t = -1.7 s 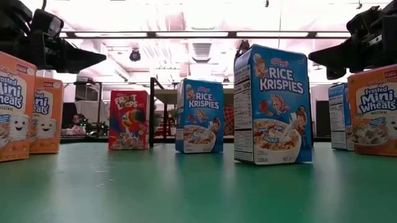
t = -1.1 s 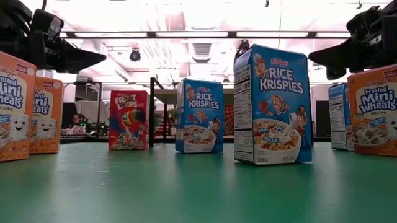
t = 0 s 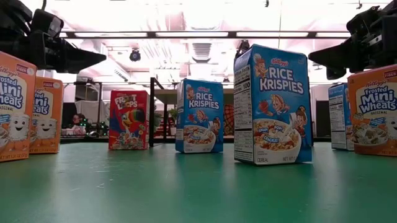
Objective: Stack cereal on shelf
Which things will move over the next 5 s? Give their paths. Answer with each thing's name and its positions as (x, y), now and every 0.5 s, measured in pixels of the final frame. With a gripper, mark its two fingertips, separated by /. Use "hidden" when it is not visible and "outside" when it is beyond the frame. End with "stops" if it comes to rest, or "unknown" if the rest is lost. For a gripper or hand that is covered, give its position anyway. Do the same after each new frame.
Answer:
robot's left gripper: (105, 60)/(105, 60) (105, 60)/(105, 60) (105, 60)/(105, 60) (106, 58)/(106, 58) (105, 42)/(105, 42) (97, 13)/(97, 13) outside outside (130, 69)/(129, 69) (137, 83)/(133, 81) (131, 96)/(125, 95)
robot's right gripper: (310, 69)/(310, 69) (310, 69)/(310, 69) (310, 70)/(310, 70) (309, 69)/(309, 69) (309, 69)/(309, 69) (306, 36)/(306, 36) (314, 9)/(314, 9) outside (292, 9)/(292, 9) (289, 15)/(289, 15) (289, 15)/(289, 15)

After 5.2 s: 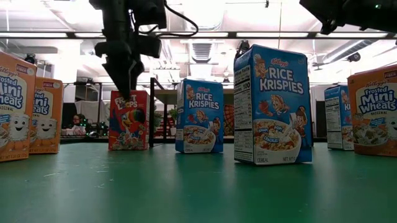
red Froot Loops box: (128, 120) (127, 114) (151, 78) (189, 37) (188, 58) (187, 72) (184, 74) (182, 77) (181, 78) stops
robot's left gripper: (132, 100)/(126, 99) (130, 100)/(127, 100) (142, 64)/(138, 58) (197, 8)/(195, 2) (186, 52)/(186, 51) (180, 62)/(180, 61) (179, 62)/(180, 61) (179, 52)/(179, 50) (186, 48)/(186, 48) (182, 79)/(182, 80) (178, 84)/(178, 85)
robot's right gripper: (289, 15)/(289, 15) (289, 14)/(289, 14) (289, 14)/(289, 14) (289, 12)/(289, 12) (287, 18)/(287, 18) (286, 31)/(286, 31) (286, 28)/(286, 28) (286, 28)/(286, 28) (286, 28)/(286, 28) stops

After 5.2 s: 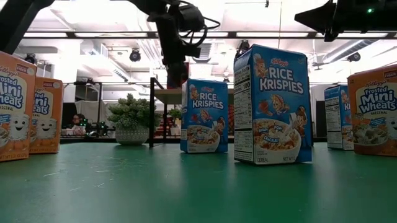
robot's left gripper: (178, 85)/(178, 85) (180, 84)/(180, 84) (181, 83)/(181, 83) (188, 49)/(188, 50) (166, 1)/(166, 0) (143, 5)/(143, 4) (139, 14)/(139, 14) (140, 18)/(140, 18) stops
robot's right gripper: (286, 31)/(286, 31) (286, 30)/(286, 30) (286, 30)/(286, 30) (286, 28)/(286, 28) (287, 23)/(287, 23) (286, 41)/(286, 41) (278, 29)/(278, 29) (303, 54)/(303, 54) (330, 66)/(330, 66) (331, 69)/(330, 70) (338, 69)/(334, 74)

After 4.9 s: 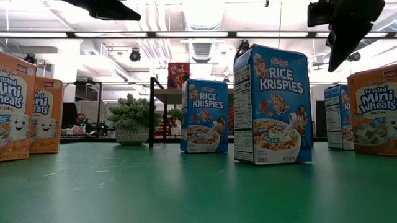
blue Rice Krispies box: (344, 117) (344, 117) (345, 117) (344, 115) (330, 95) (286, 41) (240, 42) (230, 61) (235, 72) (237, 73) (239, 74)
robot's right gripper: (334, 67)/(332, 72) (354, 78)/(342, 82) (363, 89)/(348, 90) (358, 91)/(349, 91) (344, 71)/(339, 73) (286, 17)/(286, 21) (248, 30)/(251, 32) (230, 50)/(232, 51) (224, 56)/(227, 58) (226, 33)/(228, 38) (255, 55)/(255, 55)

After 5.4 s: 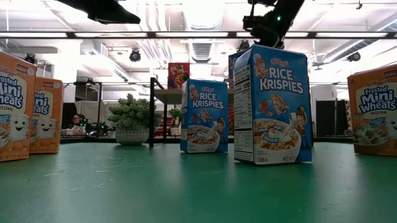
blue Rice Krispies box: (241, 74) (234, 76) (227, 78) stops
robot's right gripper: (253, 72)/(253, 72) (244, 86)/(244, 85) (239, 88)/(239, 88) (239, 86)/(239, 86) (228, 86)/(228, 86) (224, 86)/(224, 86) (216, 88)/(216, 88) (220, 89)/(220, 89) (225, 90)/(225, 90) (227, 90)/(227, 90) (224, 84)/(224, 84)

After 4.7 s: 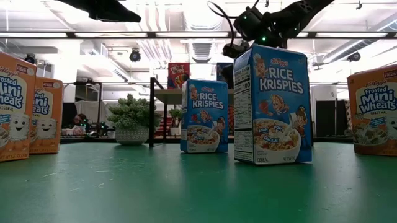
robot's right gripper: (227, 89)/(227, 89) (220, 83)/(220, 83) (220, 86)/(220, 86) (221, 85)/(221, 85) (242, 75)/(242, 75) (242, 84)/(242, 84) (239, 83)/(239, 83) (236, 81)/(236, 81) (234, 81)/(235, 81) (235, 64)/(235, 64) (236, 52)/(236, 52)

